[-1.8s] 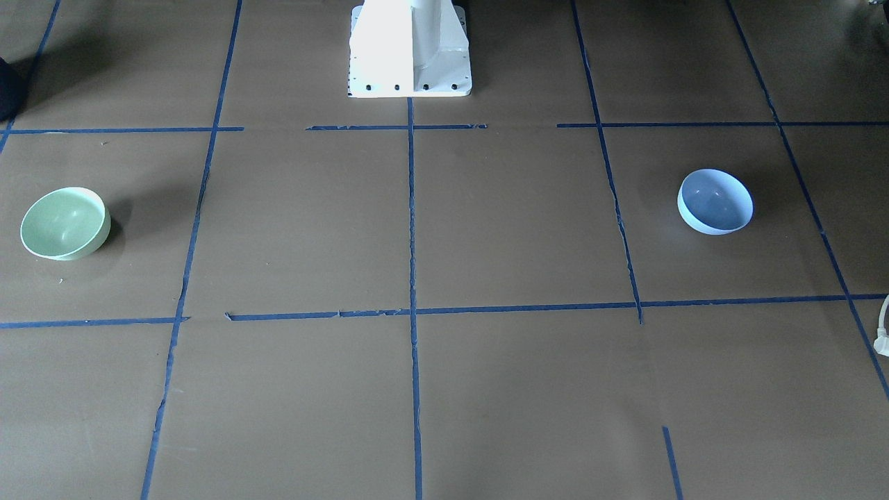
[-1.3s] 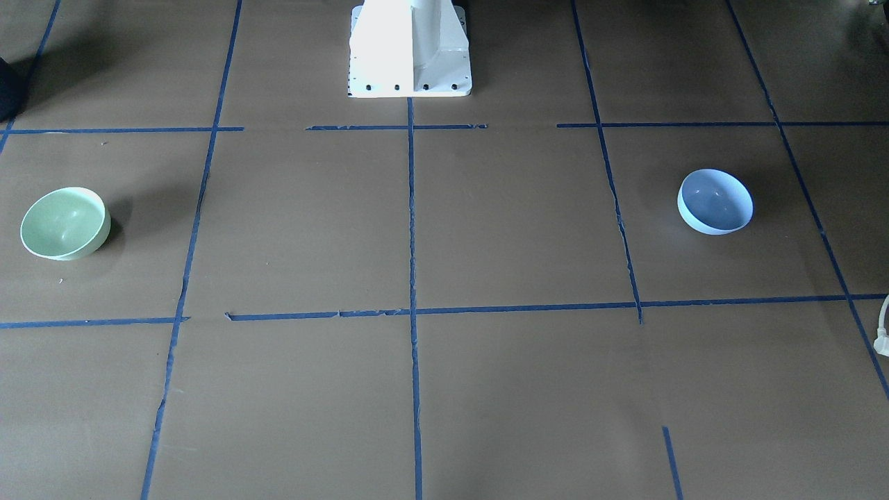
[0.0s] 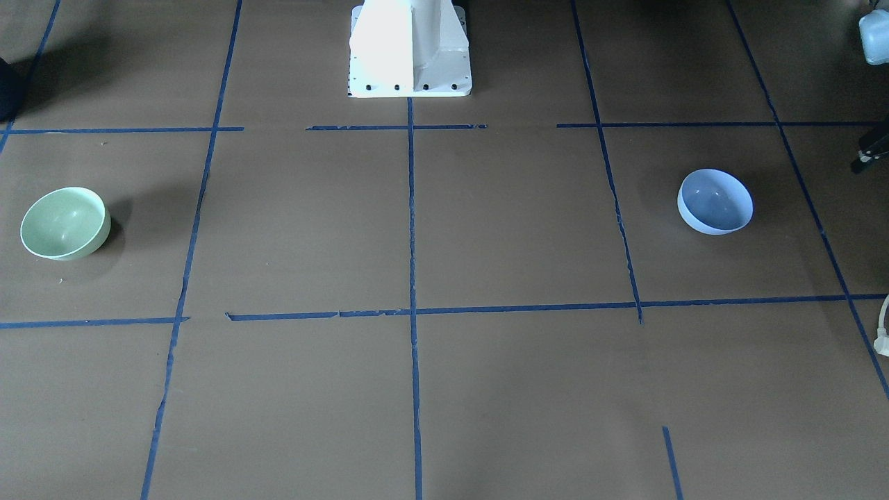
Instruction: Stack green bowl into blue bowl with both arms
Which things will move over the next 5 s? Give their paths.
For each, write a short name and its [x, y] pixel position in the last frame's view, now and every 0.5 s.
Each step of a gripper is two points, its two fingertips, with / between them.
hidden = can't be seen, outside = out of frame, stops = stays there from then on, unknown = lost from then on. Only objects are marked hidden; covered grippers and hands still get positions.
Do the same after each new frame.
blue bowl: [715, 201] [715, 201] [702, 203] [687, 205] [636, 210] [528, 220] [420, 231] [411, 233] [415, 235] stops
robot's left gripper: outside/[848, 173] [805, 199]/[762, 198] [764, 205]/[727, 207] [734, 207]/[730, 207] [677, 222]/[675, 222] [514, 226]/[511, 227] [443, 231]/[440, 231] [445, 234]/[443, 234] [485, 231]/[457, 233] [662, 223]/[611, 216] [886, 188]/[834, 178]

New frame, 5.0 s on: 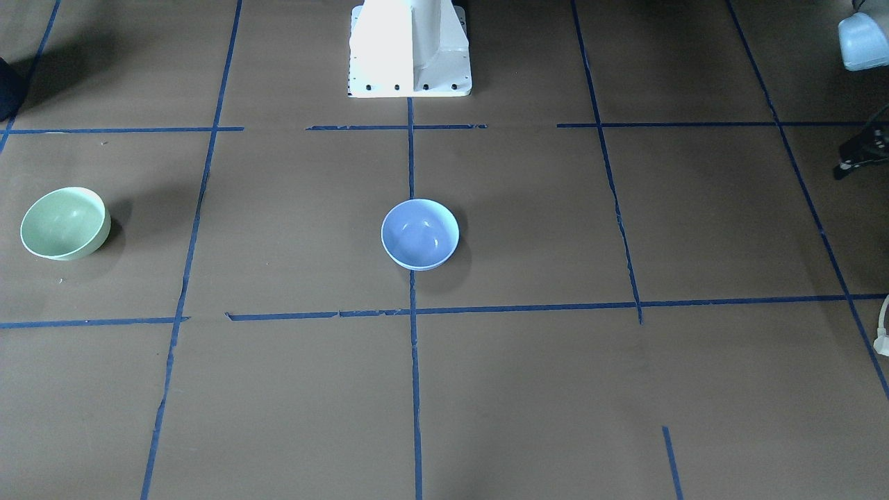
green bowl: [65, 224] [65, 224] [65, 224] [65, 224] [162, 229] [266, 234] [369, 240] [402, 232] [420, 224] stops
robot's left gripper: [888, 187]/[836, 177] outside outside outside outside stops
robot's right gripper: outside outside [41, 229]/outside [51, 232]/[19, 236] [47, 244]/[45, 244] [154, 259]/[151, 259] [333, 234]/[331, 234] [395, 217]/[393, 217] [388, 215]/[386, 214] [391, 217]/[382, 214] [334, 250]/[285, 241]

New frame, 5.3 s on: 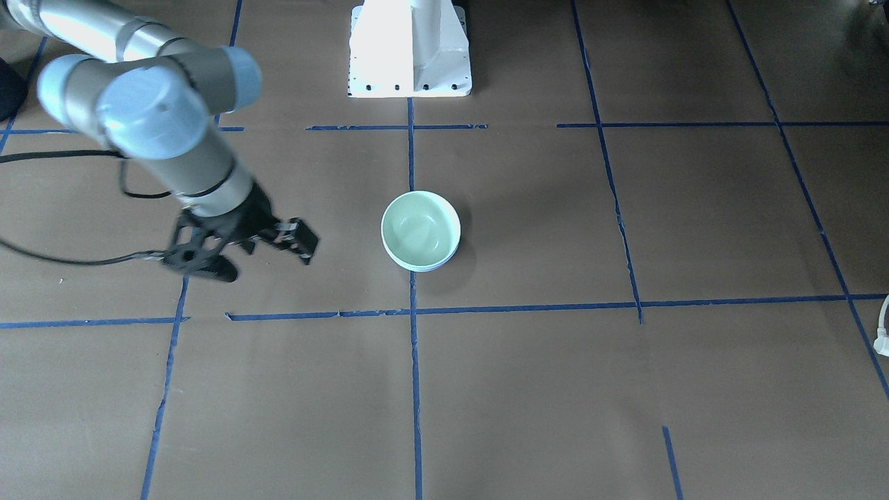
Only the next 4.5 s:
robot's right gripper: [201, 283]/[144, 281] outside outside outside outside outside stops

